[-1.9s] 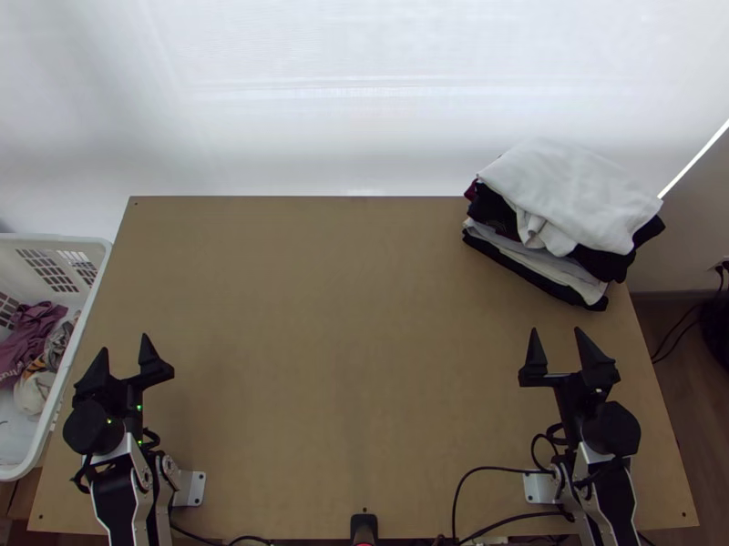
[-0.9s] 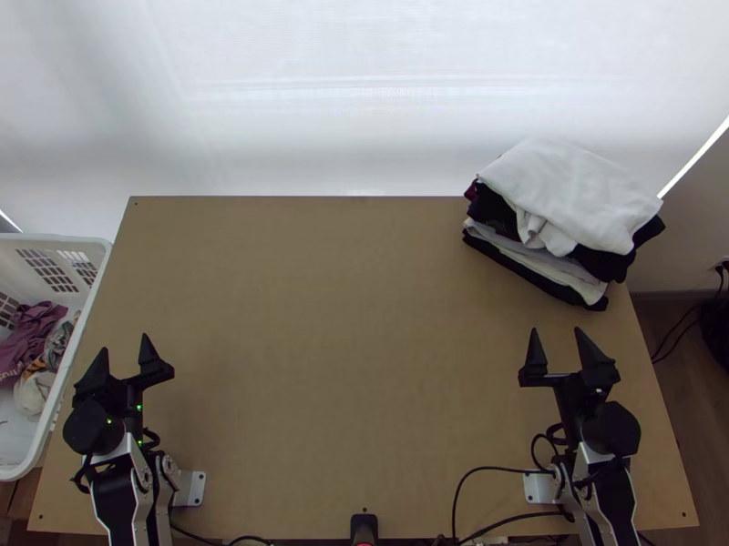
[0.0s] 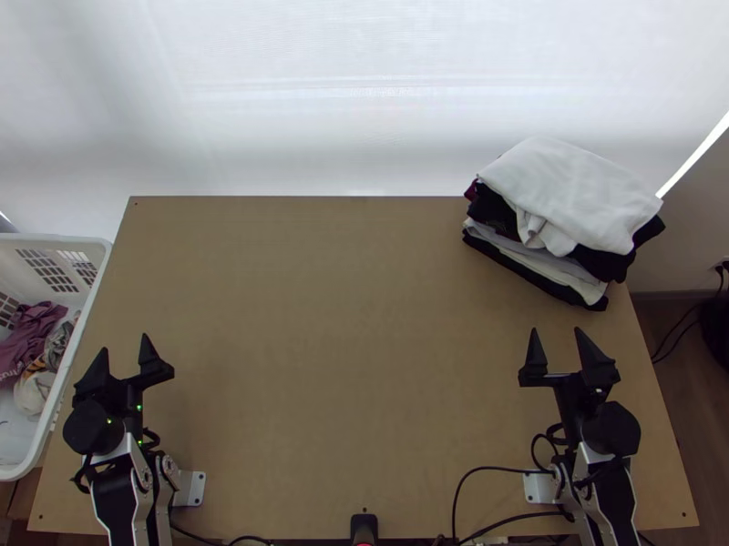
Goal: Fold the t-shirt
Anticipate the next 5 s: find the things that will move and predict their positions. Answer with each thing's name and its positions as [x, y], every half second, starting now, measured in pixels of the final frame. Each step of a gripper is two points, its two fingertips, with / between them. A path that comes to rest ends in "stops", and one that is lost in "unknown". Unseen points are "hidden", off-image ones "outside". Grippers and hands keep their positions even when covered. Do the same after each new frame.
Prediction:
cream t-shirt with orange print: [43, 367] [43, 367] [43, 367] [43, 367] [43, 367] [43, 367] [43, 367] [37, 351] [30, 331] [74, 311] [197, 292]
robot's left gripper: [128, 339]/[128, 339] [128, 339]/[128, 339] [79, 359]/[79, 359] [11, 326]/[11, 326] outside [21, 330]/[21, 330] [43, 344]/[43, 344] [52, 346]/[52, 346] [15, 308]/[15, 308] outside [125, 187]/[125, 187]

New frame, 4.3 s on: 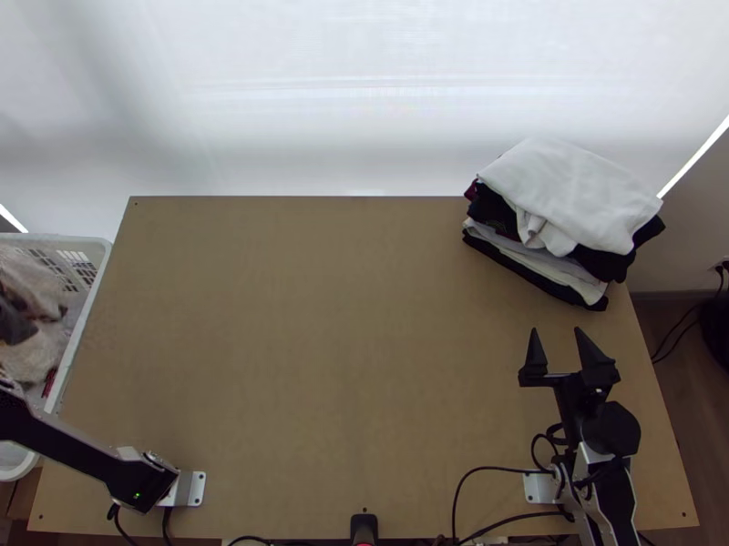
cream t-shirt with orange print: [25, 318] [148, 300] [255, 287] [302, 298] [348, 309] [368, 314] [369, 314] [369, 314] [369, 314] [358, 304] [344, 291]
robot's left gripper: outside [15, 169]/[15, 169] [269, 235]/[269, 235] [375, 268]/[375, 268] [443, 273]/[443, 273] [464, 257]/[464, 257] [316, 156]/[316, 156] [262, 226]/[262, 226] [284, 284]/[284, 284] [307, 300]/[307, 300] [284, 224]/[284, 224]

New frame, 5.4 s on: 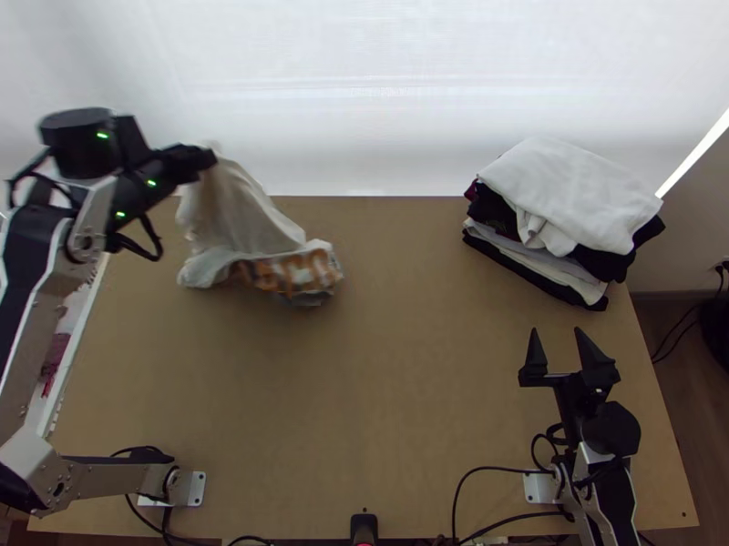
cream t-shirt with orange print: [251, 237] [166, 223] [75, 257] [279, 277] [330, 302] [341, 302] [355, 306] stops
robot's left gripper: [195, 141]/[195, 141] [11, 93]/[11, 93] [39, 109]/[39, 109] [275, 199]/[275, 199] [413, 266]/[413, 266] [489, 292]/[489, 292] [428, 233]/[428, 233] [327, 236]/[327, 236] [327, 254]/[327, 254] [320, 251]/[320, 251] [323, 233]/[323, 233]

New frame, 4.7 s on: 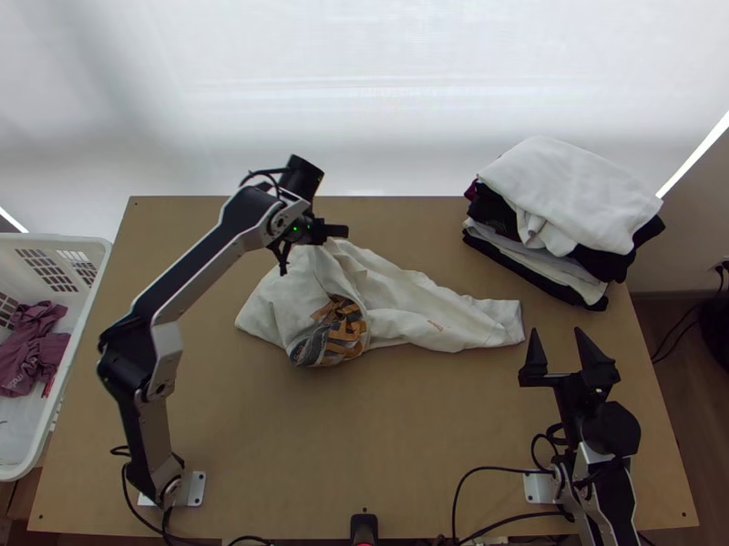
robot's left gripper: [317, 232]/[317, 232] [333, 270]/[333, 270] [373, 353]/[373, 353] [382, 325]/[422, 352] [421, 302]/[464, 321] [368, 349]/[401, 383] [304, 335]/[335, 360] [292, 310]/[325, 326] [278, 284]/[307, 285] [284, 265]/[284, 265] [234, 252]/[234, 252]

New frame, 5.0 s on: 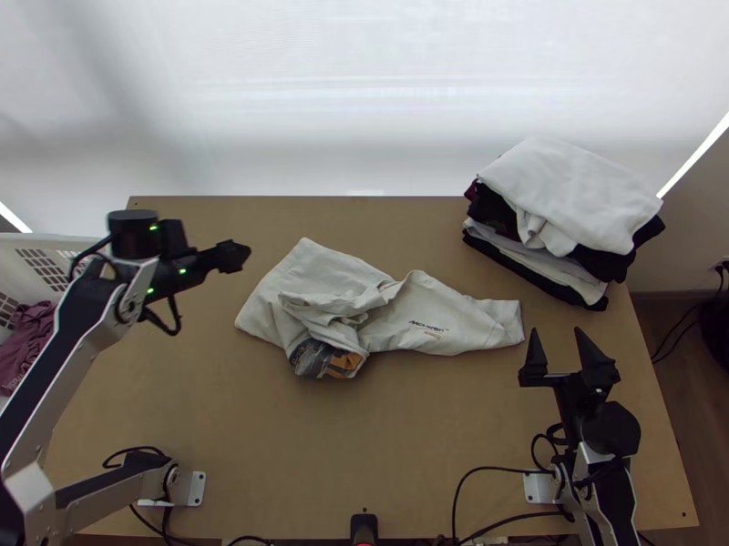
robot's left gripper: [234, 252]/[234, 252] [165, 289]/[165, 289] [154, 302]/[154, 302] [172, 293]/[172, 293] [172, 300]/[172, 300] [169, 302]/[169, 302] [169, 307]/[169, 307] [169, 307]/[169, 307] [167, 308]/[167, 308] [166, 307]/[166, 307] [189, 291]/[189, 291]
robot's right gripper: [556, 326]/[556, 326] [555, 326]/[555, 326] [542, 327]/[542, 327] [501, 328]/[501, 328] [394, 315]/[394, 315] [318, 304]/[318, 304] [308, 299]/[308, 299] [312, 296]/[312, 296] [312, 295]/[312, 295] [312, 278]/[312, 278] [360, 248]/[360, 248]

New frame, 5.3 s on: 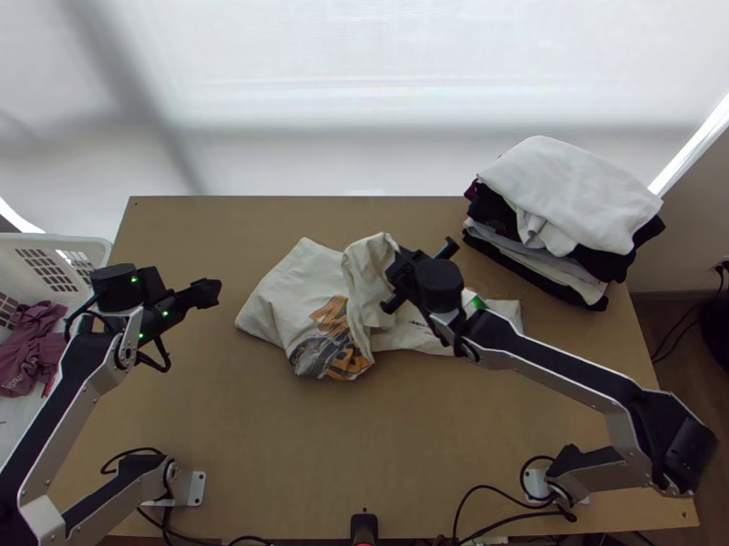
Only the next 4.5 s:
cream t-shirt with orange print: [363, 305] [370, 305] [376, 305] [387, 301] [391, 300] [382, 283] [369, 271] [373, 303] [368, 322] [364, 307]
robot's left gripper: [206, 285]/[206, 285] [237, 281]/[237, 281] [250, 312]/[250, 312] [264, 311]/[264, 311] [269, 312]/[269, 312] [246, 256]/[246, 256] [178, 207]/[178, 207] [185, 276]/[185, 276] [233, 276]/[233, 276] [248, 214]/[248, 214]
robot's right gripper: [398, 240]/[398, 240] [461, 238]/[461, 238] [485, 242]/[485, 242] [514, 239]/[514, 239] [519, 243]/[519, 243] [523, 238]/[523, 238] [556, 228]/[556, 228] [580, 264]/[580, 264] [533, 288]/[533, 288] [527, 292]/[527, 292]

